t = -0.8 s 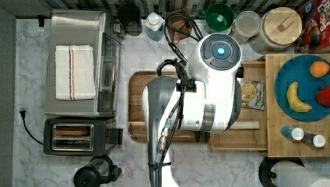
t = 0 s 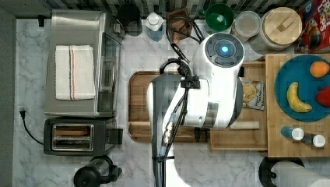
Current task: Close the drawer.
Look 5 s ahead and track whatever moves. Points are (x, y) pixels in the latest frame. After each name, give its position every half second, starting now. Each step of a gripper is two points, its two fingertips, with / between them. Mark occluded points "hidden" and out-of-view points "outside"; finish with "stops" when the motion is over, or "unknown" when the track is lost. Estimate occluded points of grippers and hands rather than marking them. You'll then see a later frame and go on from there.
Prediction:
wooden drawer with black handle: (238, 106) (238, 106) (238, 106) (238, 106) (238, 106) (238, 106) (240, 106) (243, 106) (252, 106) (260, 106) (277, 106)
small bag of chips: (241, 93) (241, 93) (241, 93) (241, 93) (241, 93) (241, 93) (242, 93) (244, 93) (252, 93) (259, 93) hidden
pale rectangular stick: (244, 125) (244, 125) (244, 125) (244, 125) (244, 125) (244, 125) (245, 125) (247, 125) (255, 125) (263, 125) hidden
gripper: (195, 89)/(189, 83) (192, 93)/(173, 78) (173, 91)/(152, 83) (157, 94)/(150, 93) (160, 97)/(156, 97) (169, 106)/(166, 106) (179, 98)/(175, 98) (198, 102)/(194, 102) (206, 102)/(202, 103) (213, 99)/(209, 100) (231, 99)/(227, 99)

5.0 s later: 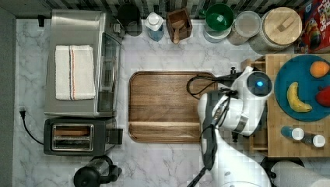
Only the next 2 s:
wooden drawer with black handle: (277, 106) (287, 106) (293, 106) stops
gripper: (231, 99)/(227, 99) (247, 96)/(243, 96) (246, 92)/(242, 92) stops

